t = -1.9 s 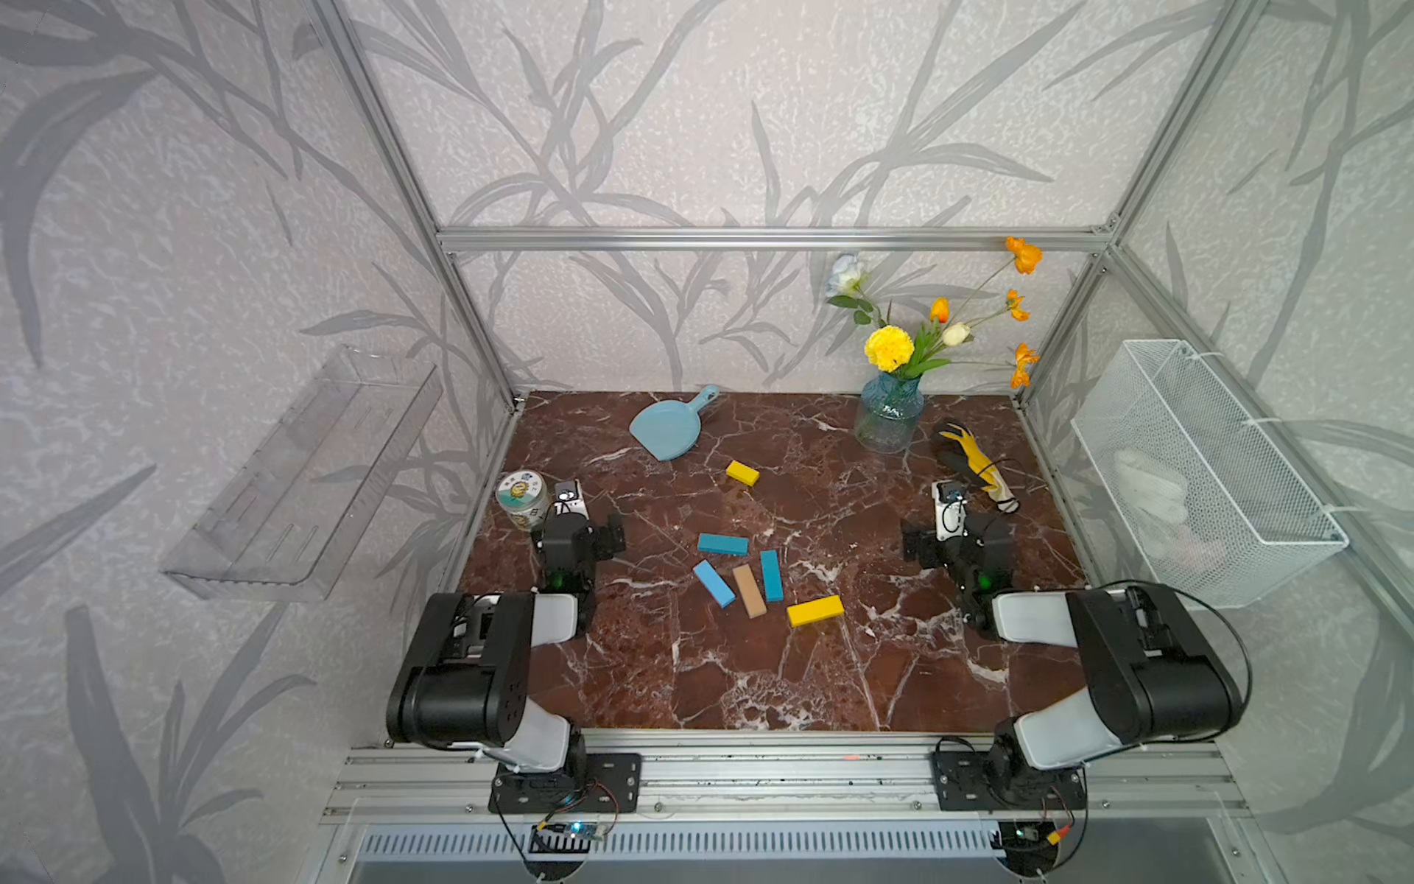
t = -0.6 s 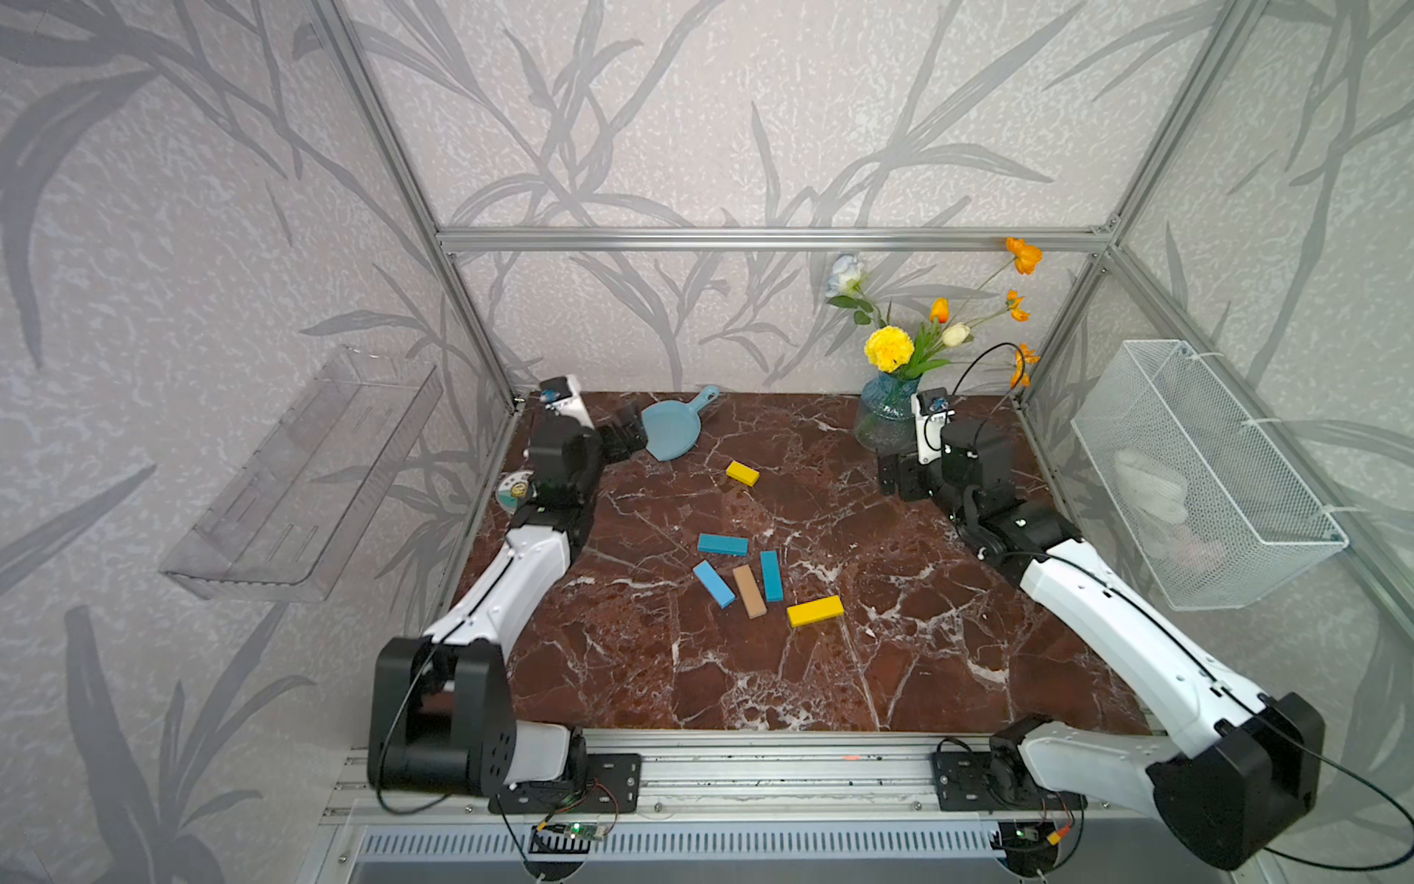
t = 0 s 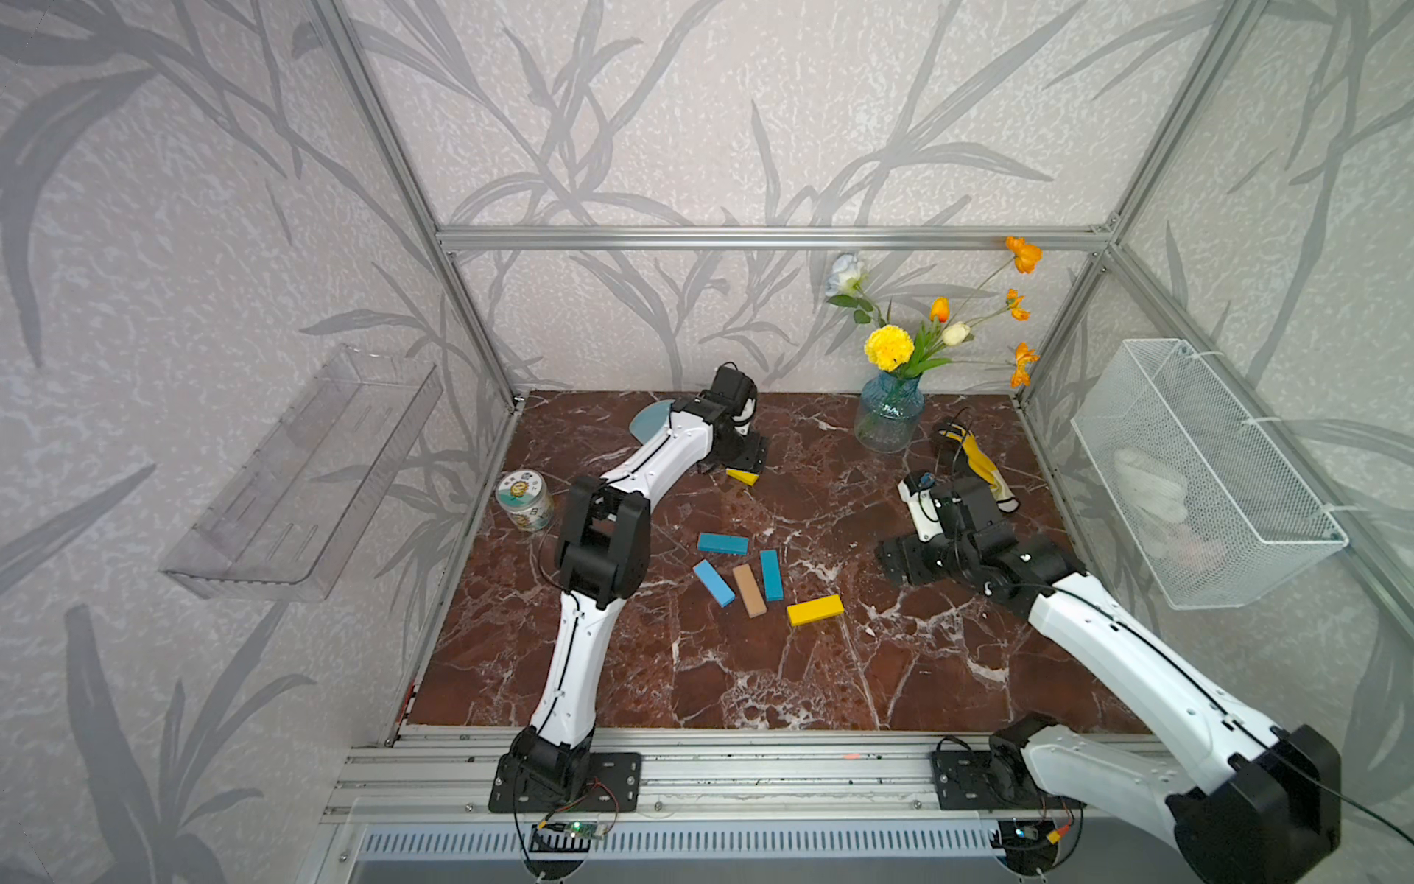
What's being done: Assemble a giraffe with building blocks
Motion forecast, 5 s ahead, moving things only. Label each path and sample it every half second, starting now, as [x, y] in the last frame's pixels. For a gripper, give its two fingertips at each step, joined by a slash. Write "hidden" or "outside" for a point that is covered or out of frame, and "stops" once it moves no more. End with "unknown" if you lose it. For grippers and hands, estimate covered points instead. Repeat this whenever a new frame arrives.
robot's left gripper: [726, 455]/[763, 462] [718, 469]/[753, 483] [727, 468]/[762, 482] [734, 467]/[762, 478] [707, 484]/[736, 491] [704, 479]/[732, 479] [707, 478]/[736, 477] [704, 482]/[750, 480] [631, 474]/[676, 449] [577, 515]/[621, 479] [578, 529]/[623, 493]
robot's right gripper: [877, 555]/[930, 541] [879, 575]/[932, 563] [880, 574]/[933, 563] [886, 578]/[940, 567] [884, 584]/[937, 574] [882, 585]/[934, 575] [881, 587]/[933, 577] [874, 592]/[924, 579] [764, 592]/[793, 556] [705, 577]/[730, 544] [710, 561]/[730, 532]

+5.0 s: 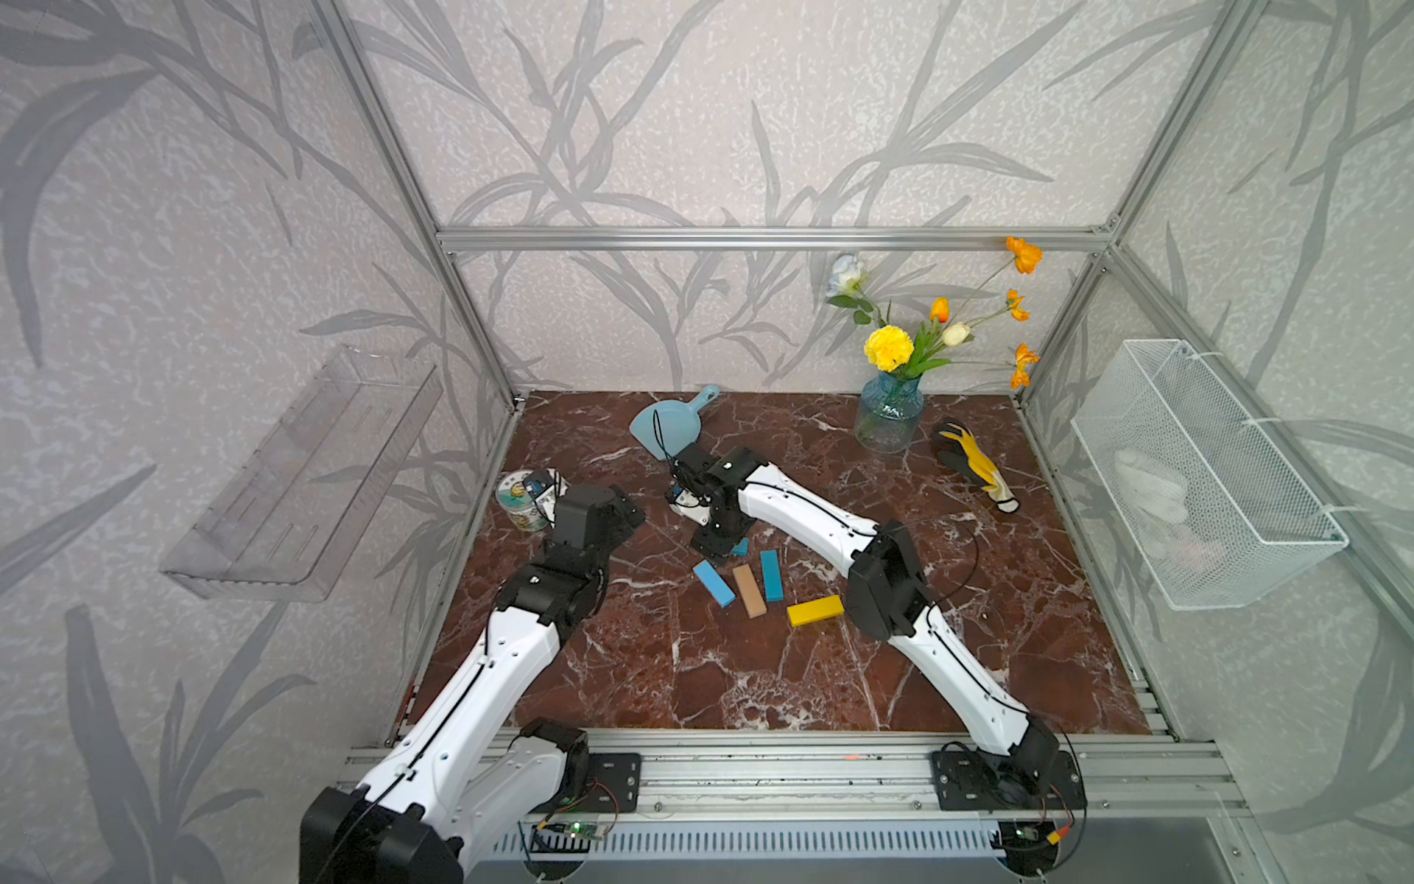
teal block: [722, 544] [723, 543] [727, 538] [731, 533] [729, 515] stops
robot's right gripper: [711, 560]/[732, 531] [715, 559]/[736, 532] [719, 554]/[729, 541] [723, 537]/[734, 527] [724, 514]/[739, 508] [721, 519]/[736, 517] [718, 514]/[733, 512] [707, 517]/[753, 503] [706, 485]/[734, 467] [701, 531]/[727, 519] [713, 524]/[739, 518]

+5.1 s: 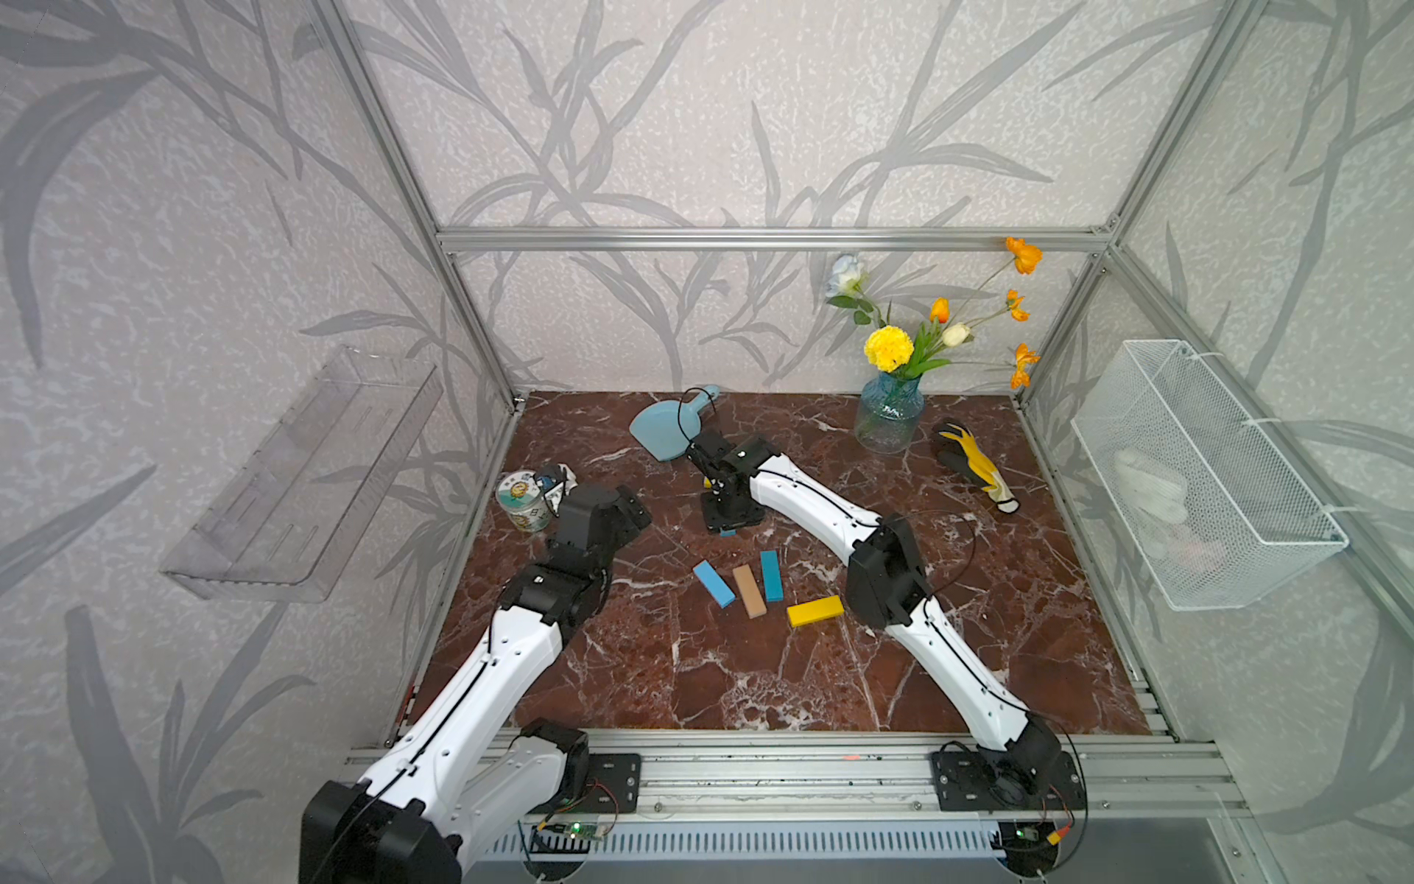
robot's right gripper: [712, 528]/[737, 523] [718, 530]/[733, 527] [719, 532]/[735, 530] [720, 530]/[736, 530] [719, 525]/[735, 525] [718, 523]/[735, 523] [719, 521]/[736, 521] [717, 518]/[737, 518] [710, 520]/[744, 517] [746, 579]/[776, 565] [741, 596]/[768, 584]

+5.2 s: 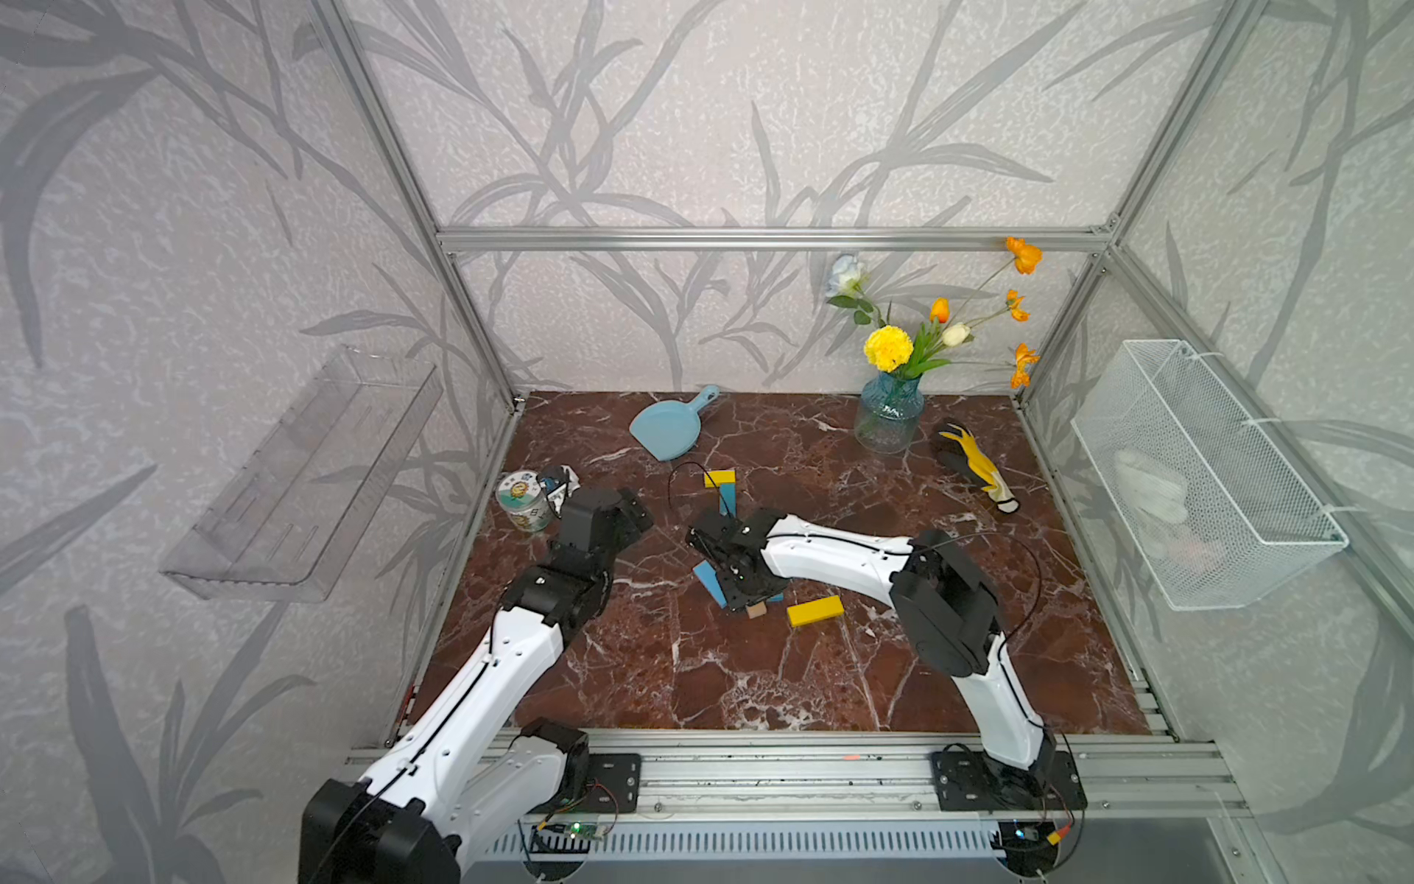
tan wooden block: [749, 590] [748, 590] [741, 587] [730, 579] [728, 575] [729, 577] [726, 569] [724, 560] stops
robot's right gripper: [739, 598]/[765, 586] [733, 599]/[757, 589] [733, 595]/[750, 588] [720, 570]/[739, 566] [718, 562]/[735, 559] [722, 570]/[741, 566] [715, 560]/[732, 557] [717, 551]/[733, 549] stops

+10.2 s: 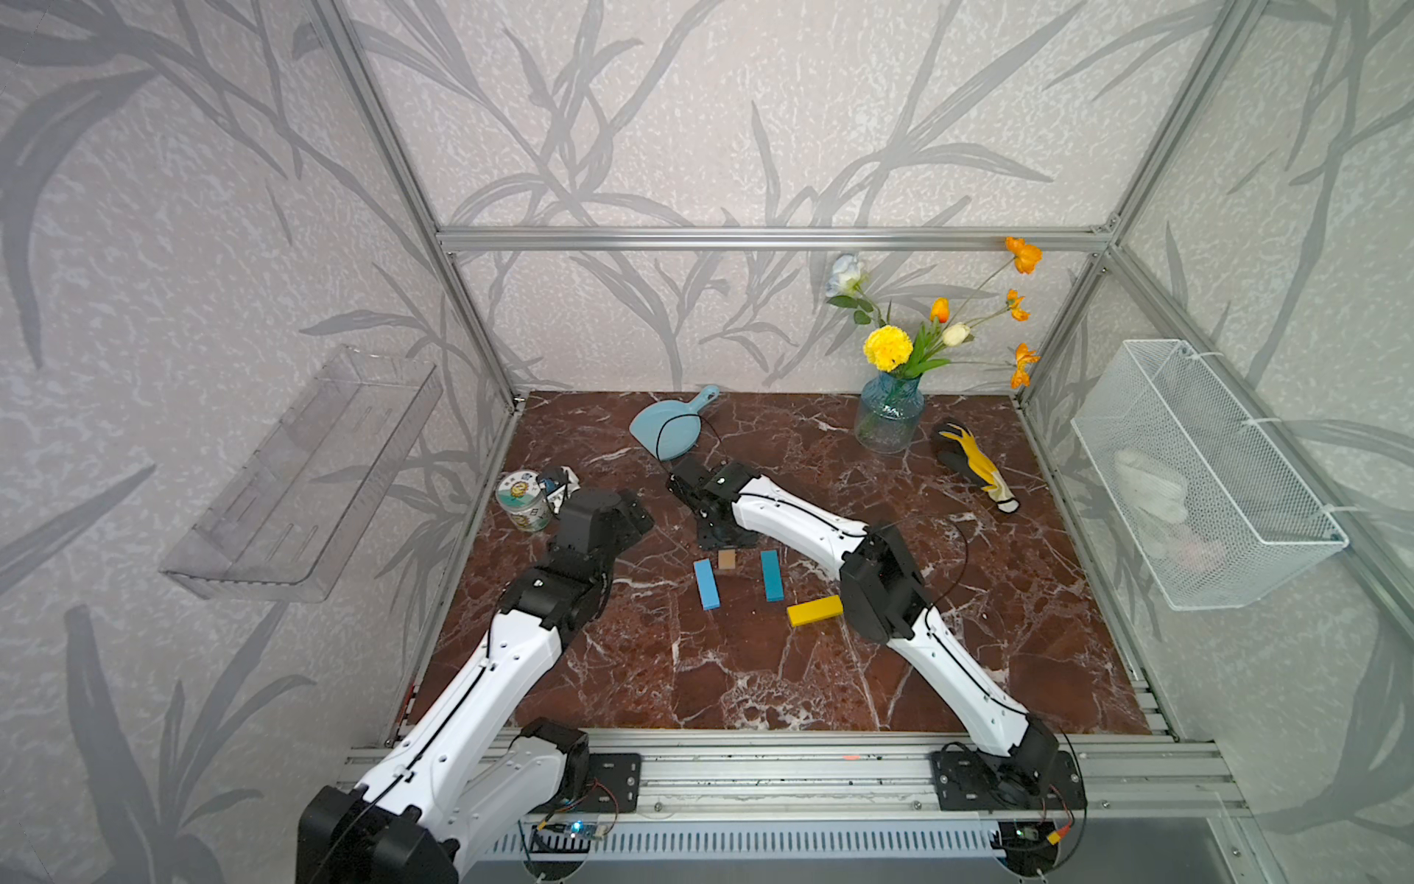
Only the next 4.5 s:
teal block: [771, 575] [771, 575] [771, 575] [769, 575] [765, 574] [773, 564] [742, 513] [758, 537] [767, 540] [766, 551]
robot's right gripper: [717, 544]/[744, 542] [719, 547]/[745, 545] [712, 554]/[741, 547] [770, 588]/[798, 577] [757, 586]/[782, 577] [769, 568]/[782, 564] [753, 529]/[760, 518] [769, 548]/[774, 535] [789, 564]/[790, 550] [774, 559]/[774, 545]

